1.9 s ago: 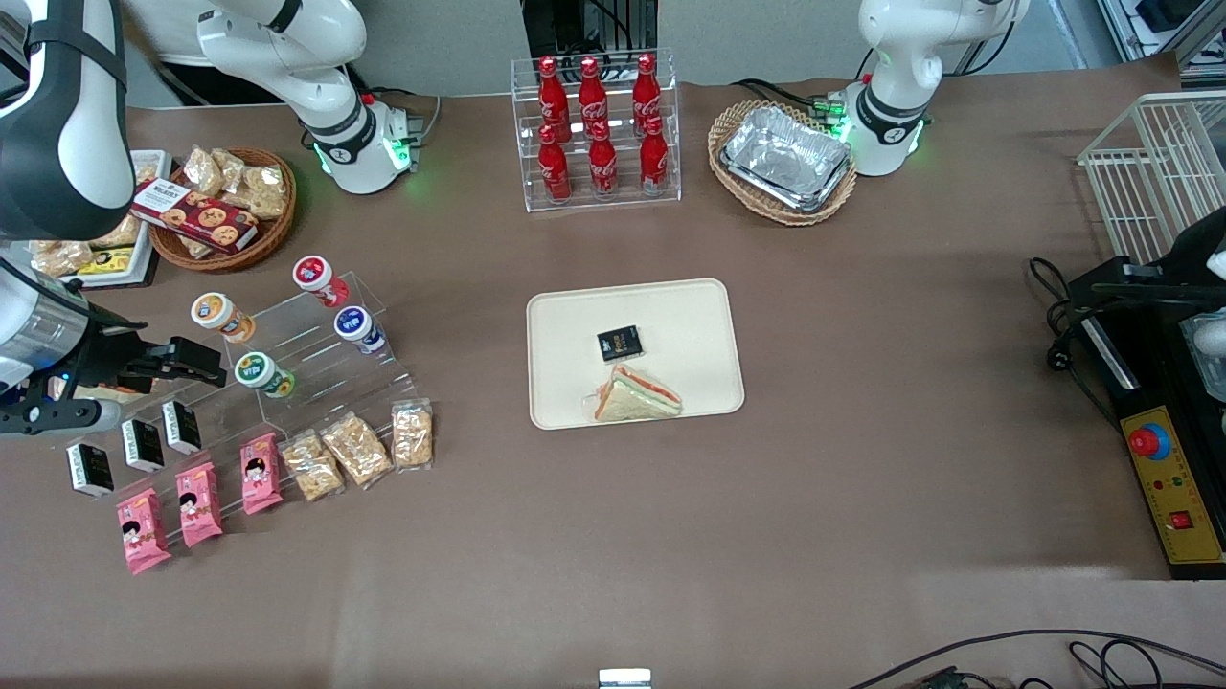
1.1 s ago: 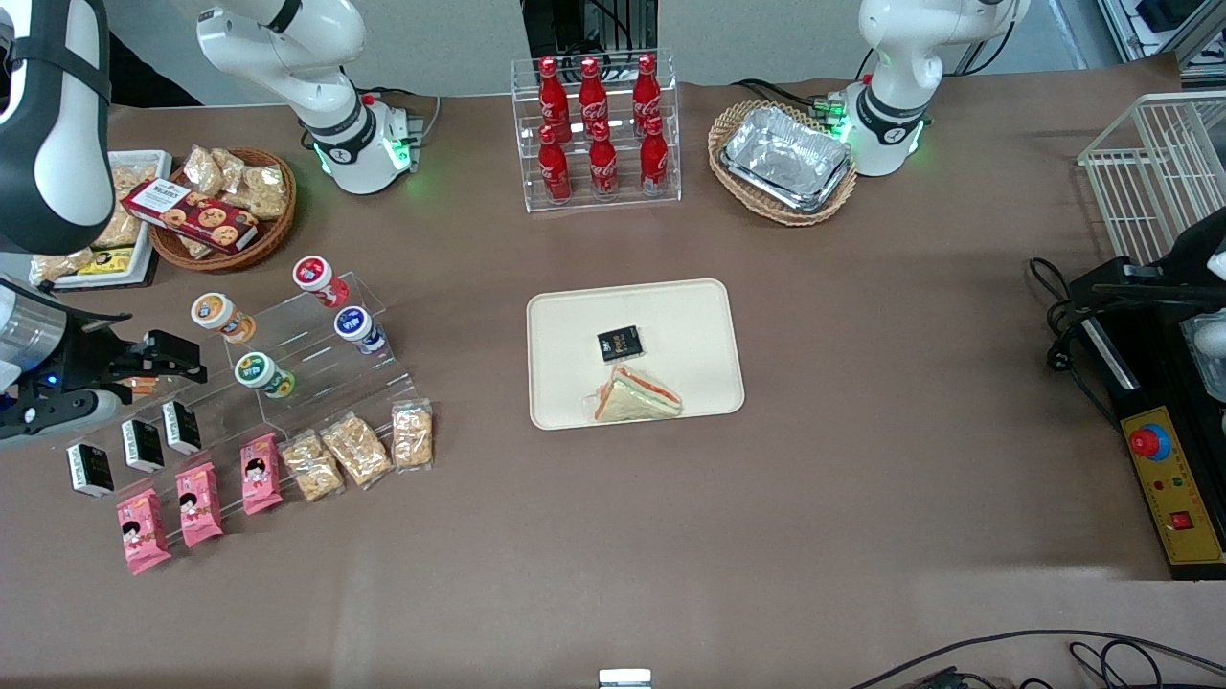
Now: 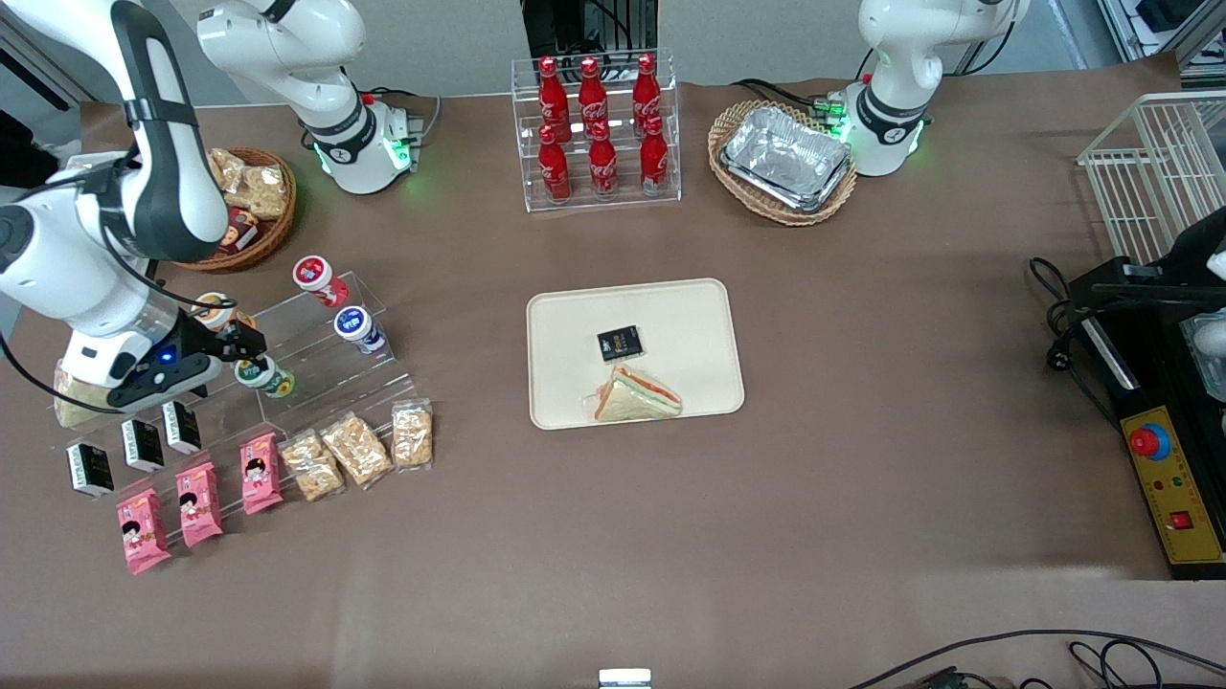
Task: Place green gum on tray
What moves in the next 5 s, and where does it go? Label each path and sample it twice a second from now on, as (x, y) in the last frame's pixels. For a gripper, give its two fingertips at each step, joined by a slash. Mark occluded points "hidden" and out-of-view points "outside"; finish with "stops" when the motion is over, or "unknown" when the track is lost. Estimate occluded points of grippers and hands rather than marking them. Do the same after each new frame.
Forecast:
green gum bottle: (264, 375) (264, 375) (264, 375) (264, 375) (264, 375) (256, 376) (216, 375) (213, 345) (310, 297) (414, 256) (524, 288)
gripper: (207, 392)/(263, 367) (217, 396)/(271, 370) (220, 398)/(273, 373) (236, 392)/(286, 367) (245, 388)/(285, 369) (249, 389)/(276, 376) (191, 388)/(223, 374) (144, 351)/(179, 339) (196, 300)/(235, 294) (396, 250)/(432, 253) (514, 284)/(543, 289)

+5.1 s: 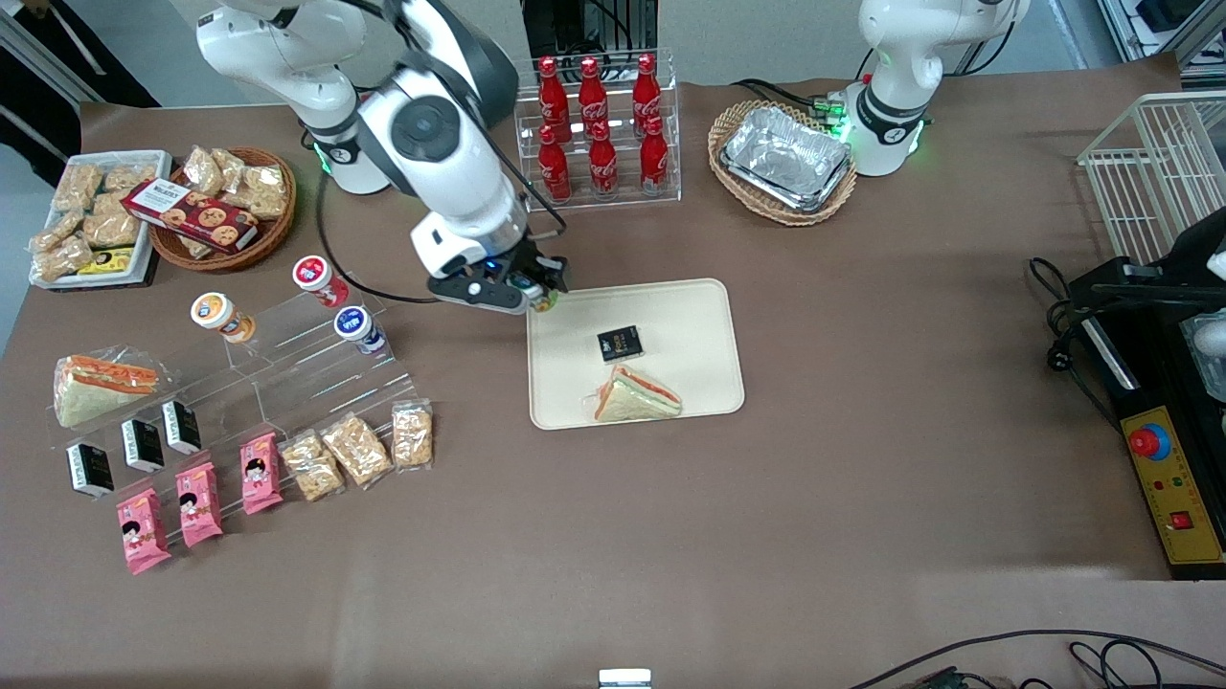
green gum bottle: (536, 293) (562, 314) (573, 327) stops
gripper: (521, 288)/(550, 293) (545, 314)/(570, 321) (557, 322)/(581, 328) (559, 324)/(586, 330) (551, 318)/(597, 330) (556, 326)/(603, 337) (560, 327)/(612, 339) (500, 307)/(564, 317) (287, 355)/(359, 352) (162, 342)/(232, 344) (181, 336)/(251, 337)

